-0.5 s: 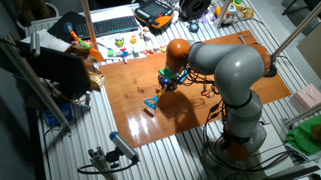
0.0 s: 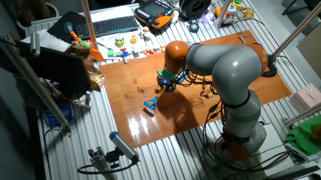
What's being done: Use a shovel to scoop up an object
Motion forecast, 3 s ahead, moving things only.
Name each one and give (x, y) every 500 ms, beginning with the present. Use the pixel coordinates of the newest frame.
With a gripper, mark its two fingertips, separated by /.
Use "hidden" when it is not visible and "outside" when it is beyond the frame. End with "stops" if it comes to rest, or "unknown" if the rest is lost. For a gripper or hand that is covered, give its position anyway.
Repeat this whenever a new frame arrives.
robot gripper: (162, 89)/(166, 92) (161, 89)/(166, 93) (160, 89)/(167, 94) (161, 86)/(168, 91) (164, 83)/(172, 86) (170, 79)/(178, 81) (176, 76)/(184, 77)

